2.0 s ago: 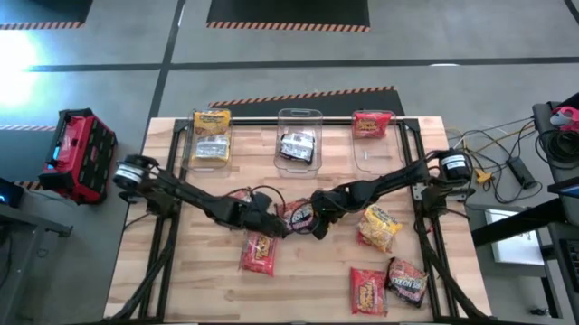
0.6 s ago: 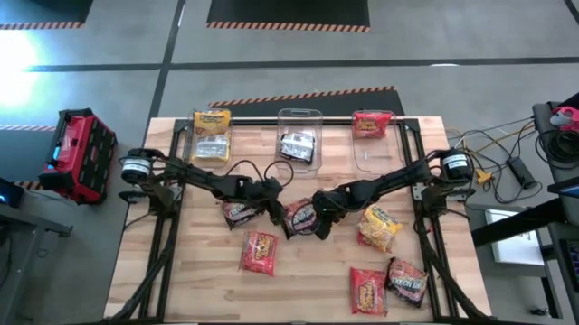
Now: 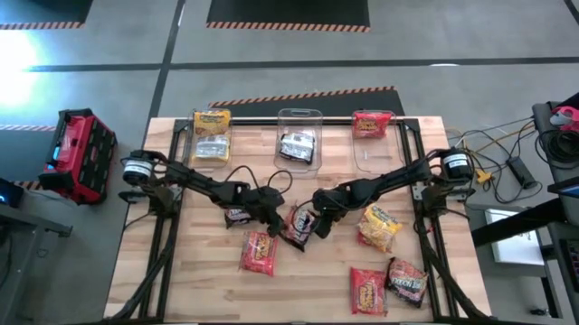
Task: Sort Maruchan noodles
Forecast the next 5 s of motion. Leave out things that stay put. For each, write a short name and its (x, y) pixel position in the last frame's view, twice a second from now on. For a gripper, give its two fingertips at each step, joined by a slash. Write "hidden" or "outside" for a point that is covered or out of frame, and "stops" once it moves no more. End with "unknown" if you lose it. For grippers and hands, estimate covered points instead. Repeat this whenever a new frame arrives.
robot's right gripper: (317, 224)/(324, 216) (318, 224)/(324, 216) (318, 223)/(324, 215) (317, 222)/(324, 214) (318, 223)/(324, 214) (318, 222)/(325, 214) (321, 222)/(327, 214) (322, 230)/(329, 223) (318, 235)/(325, 229) (316, 238)/(321, 232) (313, 234)/(319, 227)

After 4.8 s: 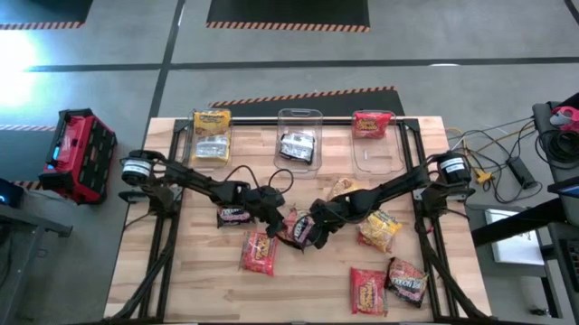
black and red noodle packet: (299, 228) (301, 227) (307, 224) (305, 223) (301, 223) (299, 222) (303, 212) (306, 196) (299, 188) stops
robot's left gripper: (284, 220)/(288, 227) (289, 220)/(293, 227) (294, 221)/(297, 227) (293, 221)/(297, 225) (292, 221)/(295, 224) (291, 220)/(294, 224) (295, 210)/(298, 216) (298, 195)/(301, 202) (291, 189)/(296, 195) stops
robot's right gripper: (313, 234)/(318, 227) (315, 234)/(321, 228) (314, 233)/(319, 226) (312, 231)/(317, 224) (309, 230)/(314, 223) (320, 229)/(324, 221) (323, 233)/(325, 223) (316, 223)/(316, 212) (315, 201)/(320, 192) (321, 186)/(328, 177) (316, 189)/(321, 176)

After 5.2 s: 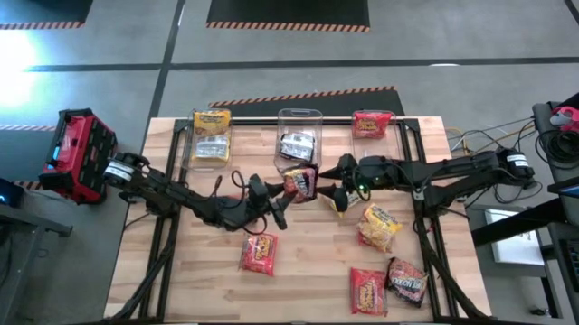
black and red noodle packet: (299, 183) (302, 183) (304, 182) (304, 182) (304, 181) (306, 180) (310, 170) (314, 142) (308, 127) (303, 117) (299, 122)
robot's left gripper: (292, 184)/(297, 191) (296, 185)/(300, 191) (297, 181)/(300, 188) (296, 180)/(300, 187) (295, 178)/(300, 187) (291, 177)/(297, 187) (279, 170)/(286, 179) (277, 171)/(284, 179) (273, 171)/(280, 178) (263, 169)/(272, 176) (259, 165)/(268, 171)
robot's right gripper: (315, 188)/(319, 176) (312, 189)/(313, 174) (312, 183)/(312, 173) (312, 181)/(312, 175) (312, 179)/(312, 173) (312, 182)/(312, 176) (317, 174)/(318, 168) (323, 140)/(326, 135) (315, 123)/(318, 118) (309, 116)/(311, 111) (304, 122)/(304, 117)

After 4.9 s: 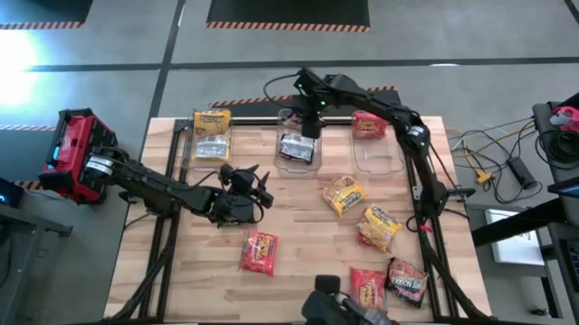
black and red noodle packet: (299, 122) (299, 124) (299, 127) (301, 129) (301, 128) (302, 129) stops
robot's left gripper: (260, 166)/(269, 171) (257, 163)/(266, 168) (257, 162)/(266, 168) (257, 162)/(266, 168) (257, 163)/(266, 168) (256, 163)/(266, 168) (256, 163)/(266, 168) (257, 163)/(266, 169) (258, 173)/(267, 179) (274, 190)/(281, 197) (291, 204)/(298, 212)
robot's right gripper: (304, 122)/(305, 116) (305, 124)/(305, 118) (305, 125)/(306, 119) (305, 130)/(305, 121) (307, 118)/(306, 107) (305, 112)/(306, 100) (301, 140)/(300, 131) (307, 163)/(305, 157) (326, 200)/(323, 192) (347, 238)/(341, 229) (349, 263)/(345, 254)

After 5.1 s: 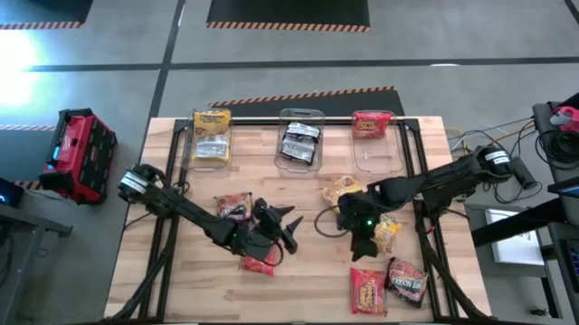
yellow noodle packet: (379, 227) (379, 227) (379, 227) (379, 227) (378, 222) (377, 213) stops
red noodle packet: hidden hidden (374, 229) (374, 229) (373, 223) (372, 213) (372, 210) (373, 206) stops
robot's left gripper: (296, 208)/(303, 216) (310, 225)/(316, 233) (338, 226)/(341, 233) (345, 214)/(348, 222) (359, 215)/(362, 223) (358, 212)/(361, 219) (357, 205)/(361, 211) (361, 200)/(365, 206) (367, 199)/(370, 207) (372, 200)/(375, 207) (372, 205)/(374, 212)
robot's right gripper: (353, 261)/(352, 252) (364, 263)/(367, 252) (374, 252)/(382, 244) (384, 247)/(394, 243) (386, 240)/(397, 238) (383, 229)/(393, 226) (385, 226)/(395, 222) stops

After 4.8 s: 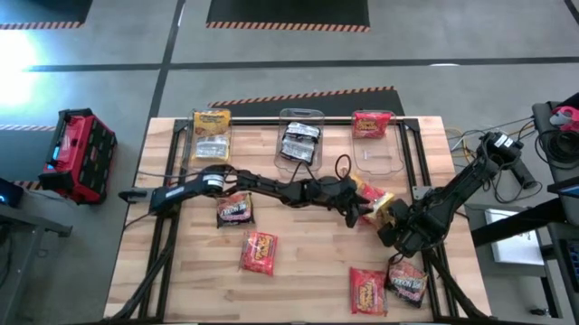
yellow noodle packet: (382, 212) (380, 212) (378, 208) (377, 206) (377, 204) (376, 203) (376, 202) (375, 202) (373, 199) stops
red noodle packet: (371, 205) (369, 204) (368, 201) (367, 200) (367, 199) (367, 198) (367, 198) (366, 197) stops
robot's left gripper: (371, 203)/(374, 210) (372, 206)/(374, 213) (371, 206)/(373, 213) (368, 204)/(371, 211) (365, 199)/(368, 207) (362, 198)/(366, 206) (363, 192)/(367, 199) (366, 195)/(370, 202) (366, 192)/(370, 199) (362, 191)/(367, 197) (357, 191)/(363, 196)
robot's right gripper: (386, 228)/(396, 222) (385, 229)/(394, 221) (383, 224)/(391, 217) (384, 222)/(391, 216) (384, 221)/(391, 215) (384, 221)/(391, 215) (385, 221)/(391, 215) (384, 219)/(390, 213) (381, 214)/(387, 207) stops

